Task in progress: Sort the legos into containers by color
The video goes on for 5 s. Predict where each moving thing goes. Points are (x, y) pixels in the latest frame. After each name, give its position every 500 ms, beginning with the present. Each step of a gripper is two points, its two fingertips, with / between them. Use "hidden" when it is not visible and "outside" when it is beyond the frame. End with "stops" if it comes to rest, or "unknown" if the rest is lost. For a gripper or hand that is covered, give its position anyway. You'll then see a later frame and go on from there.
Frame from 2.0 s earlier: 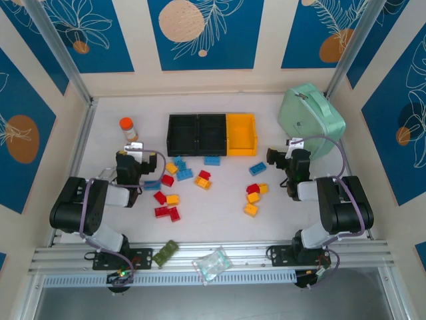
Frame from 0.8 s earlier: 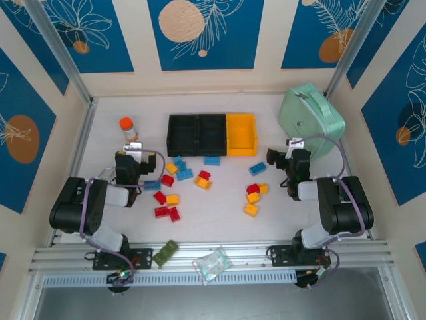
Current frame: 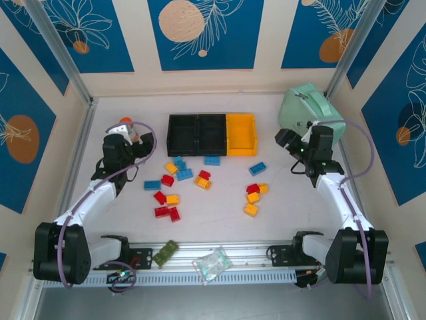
blue lego brick: (258, 169) (258, 169) (258, 169) (258, 169) hidden hidden (243, 139) stops
robot's left gripper: (132, 141)/(150, 135) (158, 172)/(170, 168) (167, 185)/(180, 182) (168, 189)/(181, 186) (169, 188)/(182, 185) (180, 181)/(192, 178) (185, 181)/(198, 179) (184, 181)/(197, 178) (181, 184)/(195, 182) (187, 189)/(201, 190) (194, 196)/(207, 201)
robot's right gripper: (280, 135)/(293, 144) (258, 172)/(273, 178) (249, 165)/(265, 173) (258, 172)/(264, 175) (259, 161)/(264, 163) (241, 142)/(247, 143) (240, 140)/(246, 141) (238, 140)/(248, 141) (241, 140)/(253, 141) (250, 171)/(266, 173) (248, 203)/(266, 206)

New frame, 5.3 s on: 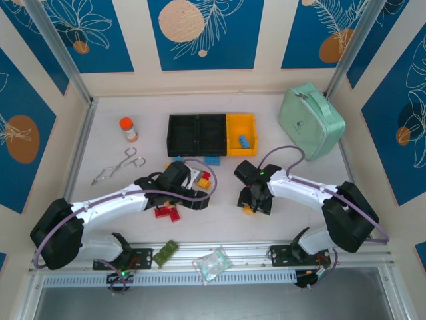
yellow lego brick: (251, 210) (251, 210) (248, 201) (230, 169) (213, 139) (210, 139) (208, 144) stops
robot's left gripper: (194, 197)/(207, 201) (194, 197)/(207, 201) (190, 195)/(204, 199) (174, 180)/(189, 180) (164, 179)/(179, 176) (161, 183)/(176, 180) (158, 186)/(173, 183) (152, 191)/(168, 187) (145, 191)/(164, 187) (142, 187)/(163, 184) (145, 184)/(160, 182)
robot's right gripper: (246, 206)/(262, 210) (248, 210)/(258, 213) (244, 204)/(253, 206) (220, 164)/(228, 165) (211, 141)/(218, 141) (209, 140)/(218, 140) (207, 141)/(217, 141) (216, 158)/(227, 158) (220, 190)/(232, 188) (223, 197)/(235, 196) (223, 197)/(235, 196)

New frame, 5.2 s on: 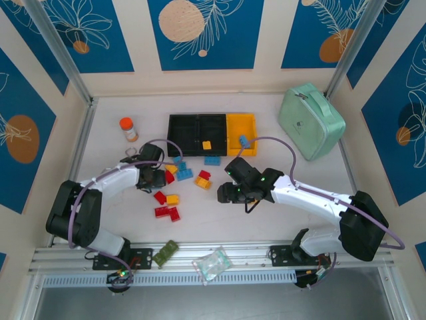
blue lego brick: (154, 185) hidden hidden hidden hidden hidden hidden (240, 139) stops
yellow lego brick: (253, 198) (253, 198) (253, 198) (253, 198) (253, 198) (253, 198) (253, 198) (253, 198) (250, 199) (245, 200) (239, 192)
robot's left gripper: (146, 183)/(159, 181) (143, 183)/(156, 181) (157, 168)/(169, 166) (199, 148)/(211, 148) (227, 137)/(239, 137) (234, 135)/(247, 136) (234, 136)/(249, 138) (218, 140)/(234, 144) (191, 175)/(207, 178) (182, 183)/(199, 184) (179, 183)/(196, 184)
robot's right gripper: (222, 197)/(235, 196) (222, 197)/(234, 197) (228, 186)/(240, 187) (245, 183)/(257, 186) (249, 187)/(261, 190) (252, 188)/(264, 191) (252, 188)/(264, 191) (253, 188)/(265, 192) (249, 195)/(264, 199) (244, 196)/(257, 196) (234, 194)/(243, 193)

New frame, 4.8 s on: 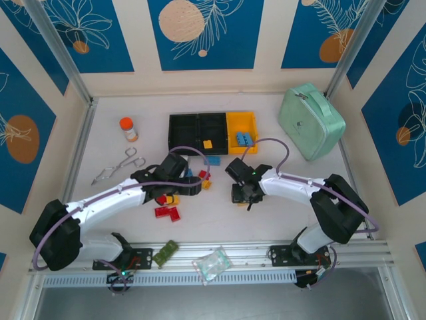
yellow lego brick: (243, 201) (233, 179) (222, 158) (215, 140) stops
red lego brick: (160, 197) hidden hidden hidden hidden hidden hidden (160, 197) (160, 197) hidden (180, 147)
robot's left gripper: (181, 184)/(198, 185) (173, 184)/(190, 183) (163, 187)/(180, 185) (157, 190)/(175, 188) (157, 190)/(174, 188) (150, 199)/(168, 195) (150, 200)/(167, 194) (153, 196)/(167, 191) (157, 194)/(163, 191) (160, 172)/(166, 169) (174, 146)/(180, 144)
robot's right gripper: (239, 198)/(249, 197) (225, 170)/(234, 170) (215, 141)/(225, 141) (212, 139)/(223, 138) (213, 139)/(226, 138) (218, 156)/(231, 156) (218, 184)/(230, 182) (213, 191)/(225, 189) (213, 193)/(225, 190) (211, 190)/(223, 187) (212, 171)/(225, 170)

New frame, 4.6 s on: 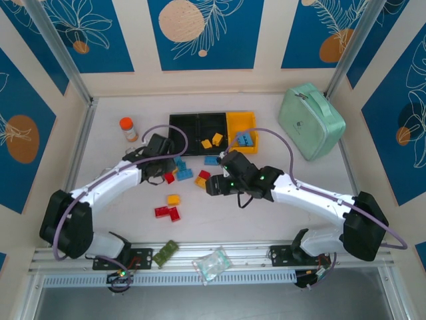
red lego brick: hidden (180, 147) (185, 145) (188, 143) stops
robot's left gripper: (162, 166)/(169, 164) (177, 142)/(183, 141) (180, 140)/(189, 138) (172, 140)/(185, 138) (161, 169)/(174, 167) (153, 199)/(167, 197) (153, 213)/(168, 210) (154, 218)/(170, 214) (161, 222)/(177, 218) (167, 215)/(183, 212) (171, 211)/(187, 210)
robot's right gripper: (210, 186)/(222, 183) (212, 171)/(225, 170) (213, 171)/(225, 170) (215, 174)/(227, 173) (214, 181)/(228, 179) (214, 189)/(227, 186) (213, 189)/(226, 188) (213, 191)/(226, 190) (212, 191)/(225, 189) (214, 194)/(227, 192) (215, 194)/(227, 192)

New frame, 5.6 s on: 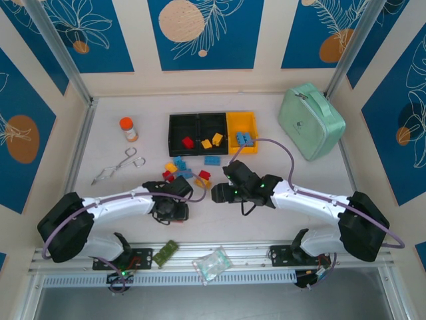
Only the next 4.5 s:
red lego brick: (178, 217) hidden hidden hidden hidden hidden (180, 131) stops
robot's left gripper: (172, 216)/(183, 216) (169, 198)/(180, 197) (170, 154)/(180, 153) (180, 133)/(189, 132) (179, 133)/(190, 132) (176, 132)/(190, 131) (163, 149)/(178, 148) (150, 188)/(166, 186) (153, 205)/(170, 203) (157, 205)/(170, 204)
robot's right gripper: (216, 194)/(229, 193) (219, 194)/(231, 192) (216, 191)/(229, 190) (214, 187)/(227, 186) (216, 186)/(228, 185) (216, 186)/(229, 185) (215, 186)/(228, 185) (215, 189)/(228, 188) (206, 199)/(219, 196) (206, 201)/(218, 197)

